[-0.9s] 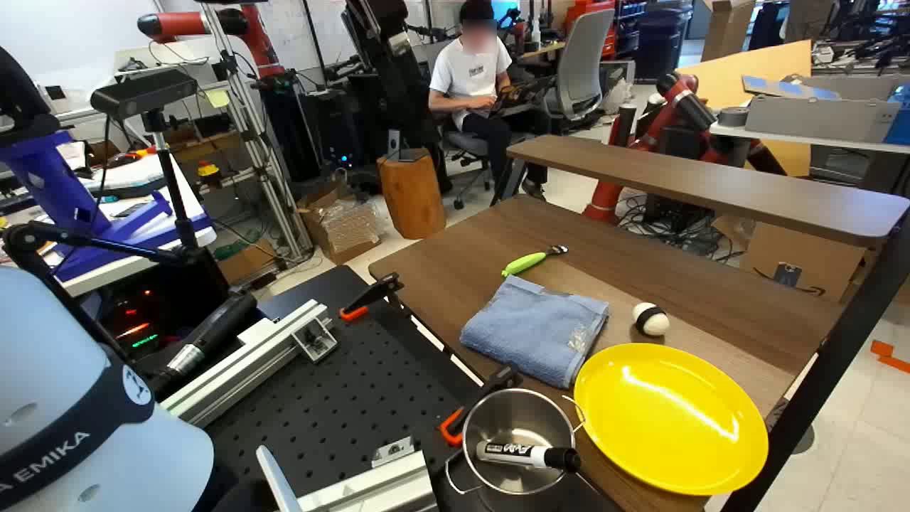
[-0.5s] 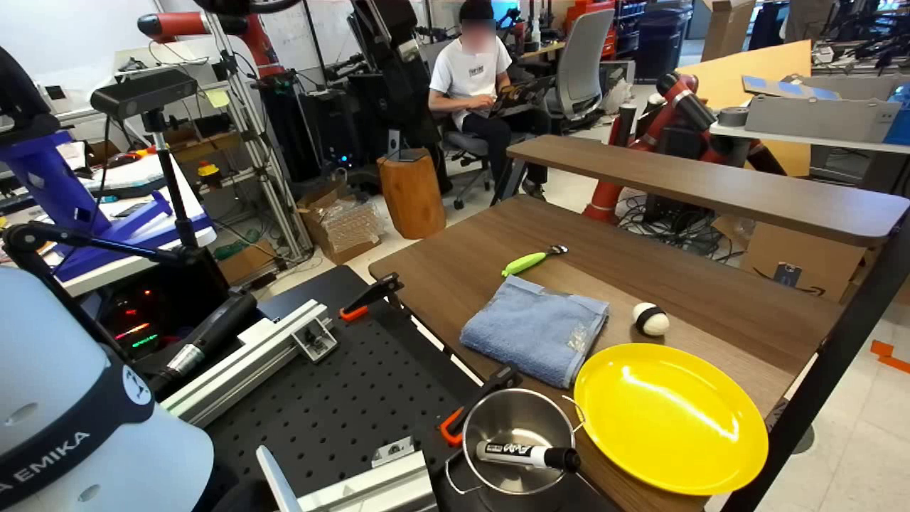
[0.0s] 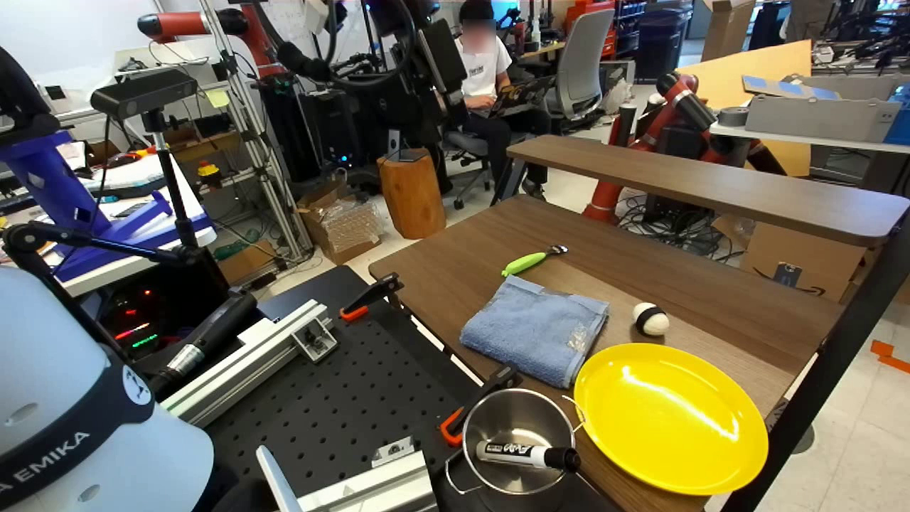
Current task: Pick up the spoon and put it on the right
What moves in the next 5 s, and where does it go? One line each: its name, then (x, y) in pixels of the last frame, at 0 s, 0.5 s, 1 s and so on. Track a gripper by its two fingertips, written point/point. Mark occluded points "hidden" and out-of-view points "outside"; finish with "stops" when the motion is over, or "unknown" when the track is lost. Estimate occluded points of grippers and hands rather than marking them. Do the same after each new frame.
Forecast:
green-handled spoon: (533, 260) (533, 260) (533, 260) (533, 260) (533, 260) (533, 260) (534, 260) (538, 260) (544, 235) (553, 213) (576, 206)
gripper: (464, 121)/(439, 119) (494, 178)/(467, 165) (519, 210)/(493, 194) (533, 241)/(511, 223) (552, 265)/(530, 246) (551, 270)/(529, 252) (543, 267)/(532, 259) (543, 267)/(537, 262) (551, 254)/(546, 249) (551, 218)/(548, 211) (580, 209)/(581, 201)

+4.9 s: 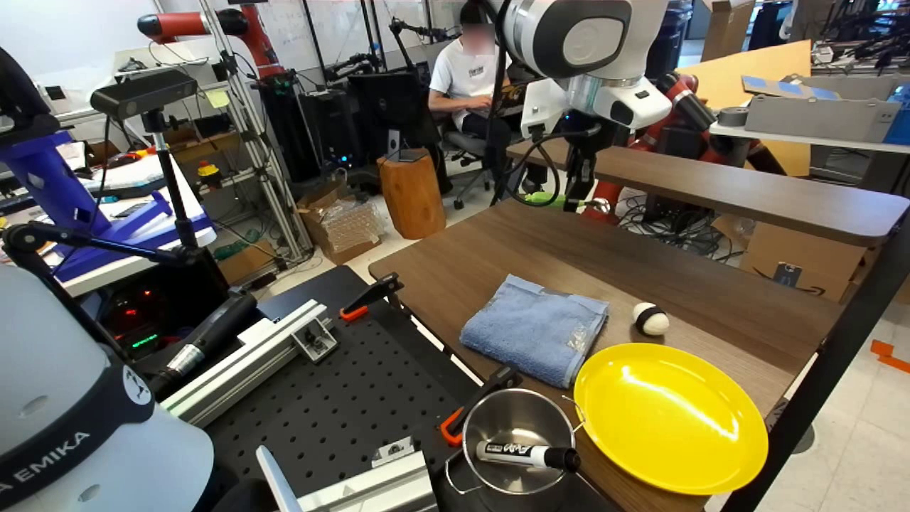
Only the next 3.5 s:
green-handled spoon: (566, 201) (605, 220) (644, 239) (679, 261) (702, 289) (711, 306) stops
gripper: (570, 210)/(569, 202) (608, 218)/(609, 209) (643, 241)/(646, 232) (676, 274)/(680, 264) (699, 298)/(705, 290) (705, 314)/(712, 304) (702, 315)/(722, 288) (710, 298)/(730, 266)

